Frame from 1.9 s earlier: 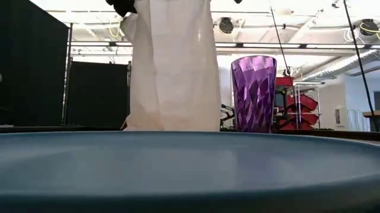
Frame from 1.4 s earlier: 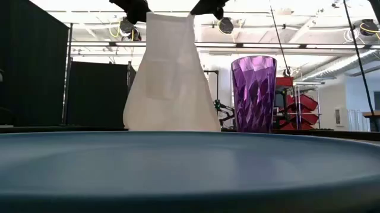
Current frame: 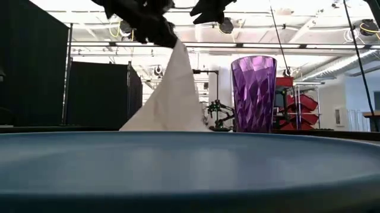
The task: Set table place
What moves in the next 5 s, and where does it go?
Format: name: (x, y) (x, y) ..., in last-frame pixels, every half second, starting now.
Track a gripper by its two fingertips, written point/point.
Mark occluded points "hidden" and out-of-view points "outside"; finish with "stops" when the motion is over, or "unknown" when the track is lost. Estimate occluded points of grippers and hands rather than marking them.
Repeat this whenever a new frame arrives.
white cloth napkin: (172, 101) (163, 98) (155, 95) (155, 98) (156, 95) (163, 112) (167, 123) stops
left gripper: (175, 46)/(178, 41) (148, 38)/(152, 35) (124, 25)/(128, 23) (142, 33)/(146, 30) (146, 22)/(153, 18) (133, 44)/(139, 40) (118, 55)/(123, 52) (114, 45)/(118, 42) (110, 38)/(115, 34) stops
right gripper: (190, 14)/(194, 23) (213, 27)/(218, 33) (215, 27)/(220, 34) (213, 26)/(218, 34) (213, 27)/(218, 34) (206, 27)/(210, 37) (187, 45)/(193, 55) (162, 74)/(174, 84) (143, 100)/(159, 109) (140, 110)/(154, 117) (134, 114)/(148, 121)

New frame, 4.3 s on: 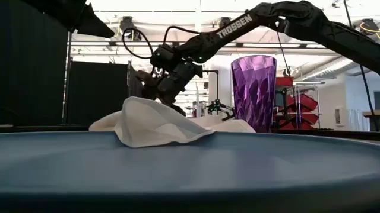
left gripper: (110, 38)/(115, 34) (110, 38)/(115, 34) (110, 38)/(115, 34) (110, 38)/(115, 34) (110, 38)/(115, 34) (110, 38)/(115, 34) (110, 38)/(115, 34) (110, 38)/(115, 34) (110, 39)/(114, 35) (108, 42)/(114, 39) (101, 59)/(114, 58)
right gripper: (142, 109)/(157, 116) (135, 113)/(149, 120) (135, 117)/(146, 122) (136, 122)/(142, 124) (146, 117)/(151, 118) (161, 108)/(164, 109) (177, 103)/(180, 103) (192, 109)/(196, 108) (192, 97)/(198, 95) (185, 36)/(190, 45) (207, 12)/(210, 15)

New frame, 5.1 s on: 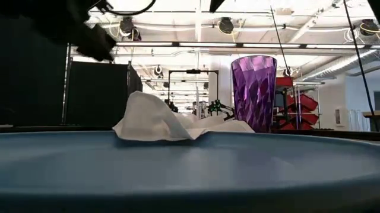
white cloth napkin: (173, 121) (173, 121) (174, 121) (178, 121) (186, 124) stops
blue plate: (178, 172) (178, 172) (179, 172) (182, 171) (189, 170) stops
purple faceted cup: (254, 96) (254, 96) (255, 96) (257, 97) (263, 97) stops
left gripper: (100, 61)/(114, 60) (50, 125)/(98, 122) (57, 131)/(106, 122) (79, 132)/(100, 129) (97, 131)/(108, 129) (96, 128)/(118, 123) (102, 113)/(121, 109) (108, 98)/(125, 96) (118, 73)/(128, 71) (141, 94)/(148, 86) (133, 112)/(142, 104)

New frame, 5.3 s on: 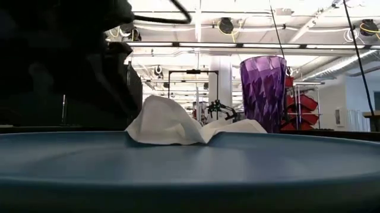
white cloth napkin: (186, 124) (185, 125) (184, 126) (184, 126) (184, 126) (186, 125) (187, 122) (173, 90) (142, 76) (133, 72) (144, 73)
blue plate: (189, 170) (161, 163) (140, 157) (140, 157) (145, 159) (156, 162) stops
left gripper: (128, 123)/(138, 115) (117, 115)/(129, 108) (109, 111)/(123, 104) (113, 123)/(127, 116) (113, 131)/(131, 125) (125, 130)/(136, 122) (129, 124)/(134, 121) (134, 43)/(140, 39) outside outside outside
right gripper: outside outside outside outside outside outside outside outside (185, 8)/(185, 20) (172, 14)/(174, 24) (162, 26)/(161, 35)

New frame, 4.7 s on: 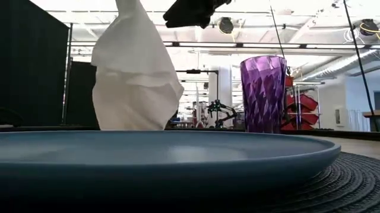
white cloth napkin: (135, 73) (150, 72) (146, 61) (146, 51) (151, 47) (147, 53) (137, 45) (107, 48) (152, 39) (160, 38) (153, 40)
right gripper: (163, 17)/(166, 26) (161, 32)/(158, 41) (157, 31)/(153, 38) (154, 29)/(149, 36) (155, 32)/(150, 39) (153, 30)/(148, 37) (171, 13)/(167, 24) (205, 20)/(202, 24) (190, 22)/(188, 24) (183, 22)/(181, 24) (182, 21)/(180, 24)

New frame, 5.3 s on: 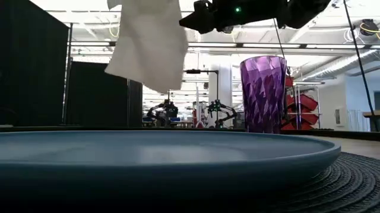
white cloth napkin: (150, 41) (144, 41) (154, 43) (154, 45) (155, 44) (161, 46) (154, 47) (157, 49) (154, 50) (165, 57) (175, 65)
right gripper: (180, 21)/(179, 24) (180, 25)/(179, 27) (178, 22)/(177, 24) (179, 23)/(178, 25) (181, 30)/(180, 32) (183, 33)/(182, 36) (185, 37)/(183, 40) (185, 32)/(183, 35) (185, 37)/(183, 40) (190, 41)/(188, 44) (194, 45)/(193, 48)

